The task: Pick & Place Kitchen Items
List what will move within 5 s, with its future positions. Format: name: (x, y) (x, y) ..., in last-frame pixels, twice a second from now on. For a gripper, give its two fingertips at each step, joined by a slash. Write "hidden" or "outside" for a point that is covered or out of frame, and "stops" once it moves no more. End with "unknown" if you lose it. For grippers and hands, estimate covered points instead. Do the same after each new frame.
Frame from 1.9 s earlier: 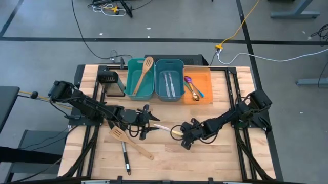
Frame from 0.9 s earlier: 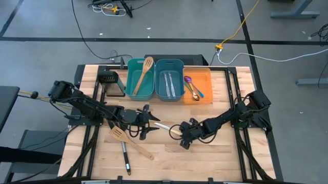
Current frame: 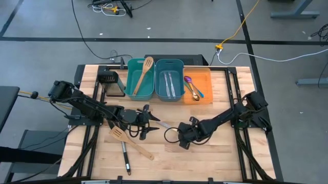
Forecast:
knife with cream handle: (170, 128) (169, 124) (168, 102) (171, 83) (169, 72) (171, 74) (169, 74) (169, 75) (170, 82) (171, 86) (171, 86)
robot's left gripper: (160, 121)/(160, 129) (160, 121)/(160, 129) (160, 121)/(160, 129) (160, 121)/(159, 129) (160, 121)/(159, 129) (160, 121)/(159, 129) (160, 121)/(159, 128) (160, 121)/(159, 128) (160, 120)/(160, 128) (160, 120)/(160, 128) (159, 127)/(157, 135)
robot's right gripper: (182, 134)/(184, 131) (179, 130)/(181, 127) (181, 113)/(183, 110) (181, 95)/(184, 92) (176, 83)/(178, 81) (176, 84)/(179, 83) (174, 85)/(176, 83) (174, 85)/(176, 84) (173, 86)/(176, 84) (170, 85)/(172, 83) (165, 98)/(166, 97)

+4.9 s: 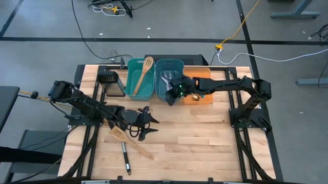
wooden slotted spatula: (131, 143) (131, 143) (131, 143) (131, 143) (131, 143) (131, 143) (131, 143) (131, 142) (131, 140) (129, 133) (126, 117)
robot's left gripper: (159, 123)/(159, 130) (150, 147)/(146, 154) (138, 150)/(136, 157) (129, 142)/(127, 150) (130, 141)/(128, 149) (129, 139)/(127, 146) (131, 139)/(129, 146) (130, 139)/(129, 145) (131, 140)/(130, 143) (130, 131)/(130, 135) (128, 114)/(129, 117)
robot's right gripper: (165, 94)/(167, 92) (165, 114)/(165, 113) (166, 123)/(166, 121) stops

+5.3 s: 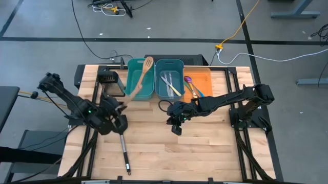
wooden slotted spatula: (125, 104) (126, 91) (135, 82) (135, 68) (136, 65) (137, 67) (140, 76) (137, 76) stops
robot's left gripper: (125, 103)/(127, 106) (126, 90)/(129, 93) (135, 82)/(137, 84) (136, 70)/(138, 71) (135, 66)/(138, 67) (138, 70)/(140, 71) (137, 70)/(141, 71) (142, 74)/(144, 76) (146, 85)/(147, 87) (137, 106)/(138, 108) (128, 122)/(130, 124)

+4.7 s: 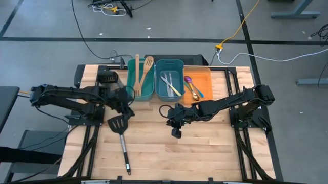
robot's left gripper: (134, 112)/(135, 115) (123, 126)/(125, 129) (116, 135)/(118, 138) (110, 143)/(113, 144) (114, 147)/(118, 148) (120, 145)/(123, 146) (120, 144)/(124, 144) (122, 144)/(125, 144) (121, 144)/(125, 144) (122, 143)/(125, 143) (124, 139)/(127, 139)

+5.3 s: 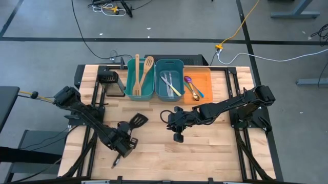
black slotted turner: (128, 139) (121, 134) (124, 134) (124, 135) (125, 136) (126, 134) (128, 125) (130, 117) (132, 92) (136, 78) (137, 74)
robot's left gripper: (127, 138)/(128, 138) (126, 136)/(126, 136) (122, 135)/(124, 135) (120, 138)/(125, 140) (121, 144)/(126, 146) (122, 144)/(124, 145) (124, 138)/(126, 139) (125, 124)/(127, 126) (127, 103)/(130, 104) (131, 90)/(134, 91) (133, 83)/(135, 84)

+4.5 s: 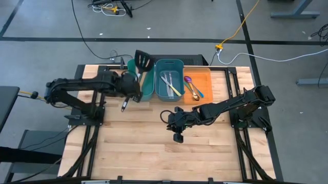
black slotted turner: (136, 78) (137, 74) (138, 69) (137, 66) (136, 64) (135, 62) (135, 60) (135, 65) (137, 67) (140, 69) (140, 69)
robot's left gripper: (131, 90)/(134, 91) (133, 83)/(135, 84) (134, 78)/(136, 80) (130, 77)/(132, 79) (129, 77)/(132, 78) (131, 73)/(134, 73) (132, 70)/(135, 70) (135, 76)/(137, 76) (136, 75)/(138, 75) (134, 74)/(140, 75) (148, 70)/(152, 73)
robot's right gripper: (167, 129)/(167, 127) (167, 129)/(167, 127) (165, 129)/(166, 127) (163, 129)/(163, 127) (163, 127)/(163, 125) (163, 127)/(163, 125) (163, 128)/(163, 125) (163, 128)/(163, 125) (162, 125)/(162, 122) (162, 125)/(162, 122) (162, 122)/(162, 119)

